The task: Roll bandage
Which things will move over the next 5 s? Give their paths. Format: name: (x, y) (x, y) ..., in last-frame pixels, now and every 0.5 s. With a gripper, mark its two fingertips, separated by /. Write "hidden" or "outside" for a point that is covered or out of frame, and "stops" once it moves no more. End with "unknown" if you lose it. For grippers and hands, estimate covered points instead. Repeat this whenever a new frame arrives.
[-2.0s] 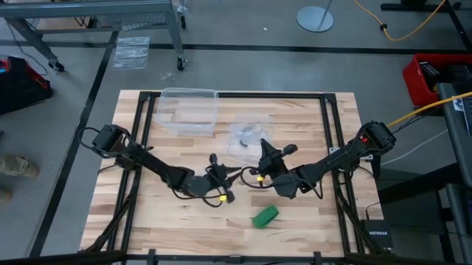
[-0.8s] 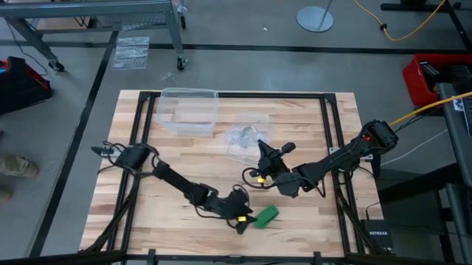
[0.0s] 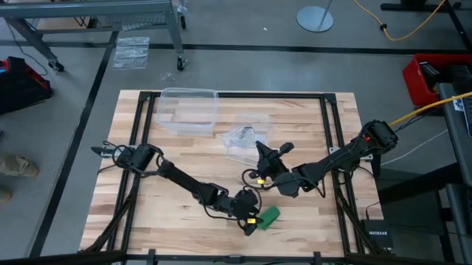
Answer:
green bandage roll: (268, 218) (271, 222) (274, 224) (272, 220) (275, 222) (275, 222) (275, 220) (272, 210) (268, 198) (267, 193) (269, 193)
clear plastic bag: (241, 138) (240, 139) (245, 138) (254, 133) (263, 125) (263, 124) (261, 125) (261, 125) (261, 125) (263, 124) (264, 124)
robot's left gripper: (260, 213)/(263, 221) (265, 223)/(268, 231) (264, 222)/(267, 230) (253, 202)/(256, 208) (265, 212)/(267, 216) (277, 225)/(277, 226) (272, 234)/(272, 234) (269, 219)/(269, 219) (247, 180)/(247, 180) (269, 190)/(269, 192) (264, 190)/(268, 200)
robot's right gripper: (257, 141)/(258, 141) (256, 142)/(257, 142) (260, 140)/(260, 140) (270, 137)/(270, 137) (281, 128)/(281, 128) (284, 125)/(284, 125) (280, 129)/(280, 128) (280, 129)/(280, 129) (280, 129)/(280, 129) (281, 128)/(281, 128) (286, 124)/(286, 124)

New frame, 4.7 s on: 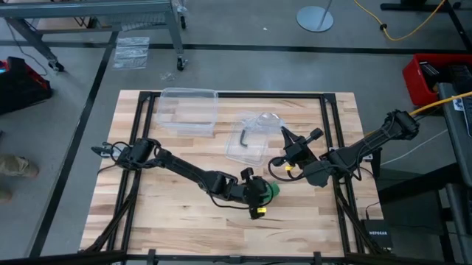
green bandage roll: (268, 192) (270, 194) (272, 197) (274, 199) (271, 196) (265, 178) (264, 156) (263, 155) (259, 152) (258, 148) (257, 145)
clear plastic bag: (264, 124) (265, 123) (266, 123) (266, 123) (271, 120) (268, 127) (260, 136) stops
robot's left gripper: (267, 189)/(269, 195) (264, 187)/(268, 197) (262, 192)/(266, 202) (265, 201)/(268, 209) (267, 201)/(268, 205) (255, 183)/(256, 187) (257, 160)/(259, 164) (257, 158)/(260, 162) (252, 155)/(255, 158) (252, 149)/(255, 152) (252, 150)/(256, 153)
robot's right gripper: (282, 127)/(283, 127) (286, 124)/(286, 124) (284, 126)/(284, 125) (284, 126)/(284, 125) (290, 122)/(290, 122) (283, 130)/(284, 130) (277, 139)/(277, 138) (274, 140)/(274, 140) (274, 140)/(274, 140) (273, 141)/(273, 140) (269, 143)/(269, 143)

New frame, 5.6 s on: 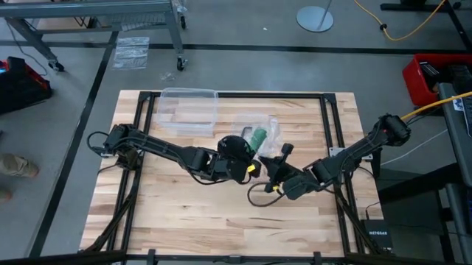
green bandage roll: (257, 141) (257, 142) (263, 151) (264, 144) (260, 150) (265, 145) (269, 140) (271, 137) (271, 137) (268, 134) (266, 143)
clear plastic bag: (263, 138) (263, 142) (265, 150) (271, 143) (271, 145) (274, 140) (277, 135) (277, 134) (273, 135) (267, 133) (265, 146)
robot's left gripper: (253, 146)/(256, 148) (252, 145)/(257, 148) (257, 145)/(265, 150) (259, 136)/(266, 145) (261, 141)/(267, 150) (268, 137)/(274, 147) (269, 142)/(274, 152) (268, 136)/(273, 147) (267, 133)/(273, 142) (266, 125)/(271, 136) (265, 146)/(267, 160)
robot's right gripper: (259, 157)/(260, 157) (252, 166)/(253, 166) (250, 166)/(250, 166) (256, 157)/(257, 157) (256, 159)/(256, 159) (257, 157)/(257, 156) (260, 152)/(260, 152) (261, 150)/(261, 149) (266, 146)/(266, 145) (270, 140)/(270, 140) (276, 160)/(276, 160)

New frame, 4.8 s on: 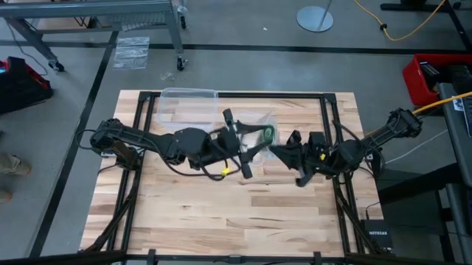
green bandage roll: (268, 135) (263, 155) (259, 166) (255, 177) (253, 181) (254, 180) (254, 182) (251, 176) (246, 168) (241, 159) (239, 160)
clear plastic bag: (264, 138) (265, 158) (262, 171) (259, 183) (259, 186) (260, 185) (259, 187) (253, 177) (248, 168) (243, 158) (242, 158)
robot's left gripper: (267, 128)/(271, 140) (252, 171)/(252, 181) (250, 176)/(249, 185) (253, 180)/(251, 188) (253, 180)/(251, 187) (255, 176)/(253, 184) (251, 182)/(250, 183) (241, 179)/(241, 179) (241, 177)/(241, 177) (232, 161)/(232, 161) (233, 155)/(233, 155)
robot's right gripper: (270, 148)/(270, 147) (273, 164)/(273, 164) (263, 176)/(263, 176) (259, 186)/(259, 186) (259, 188)/(259, 188) (259, 190)/(259, 189) (259, 189)/(259, 189) (258, 185)/(258, 184) (257, 189)/(256, 179) (262, 186)/(260, 173) (255, 176)/(258, 163)

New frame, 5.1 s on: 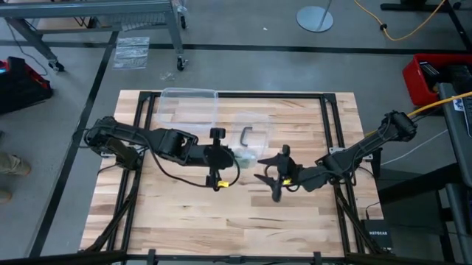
green bandage roll: (239, 160) (237, 169) (240, 174) (241, 174) (242, 175) (243, 176) (245, 176) (246, 175) (248, 174) stops
clear plastic bag: (242, 158) (242, 165) (244, 169) (244, 170) (244, 171) (245, 172) (247, 172) (248, 172) stops
robot's left gripper: (234, 157)/(234, 157) (233, 162)/(233, 162) (236, 166)/(236, 166) (236, 167)/(236, 167) (236, 167)/(236, 167) (240, 166)/(240, 169) (248, 161)/(248, 169) (256, 158)/(256, 164) (256, 162)/(256, 162) (253, 162)/(253, 162) (251, 163)/(251, 163)
robot's right gripper: (254, 174)/(258, 161) (254, 168)/(259, 155) (252, 170)/(256, 157) (253, 169)/(255, 160) (254, 165)/(254, 164) (254, 164)/(254, 164) (254, 164)/(254, 164) (254, 165)/(254, 165) (254, 165)/(254, 165) (254, 164)/(254, 164) (253, 167)/(254, 165)

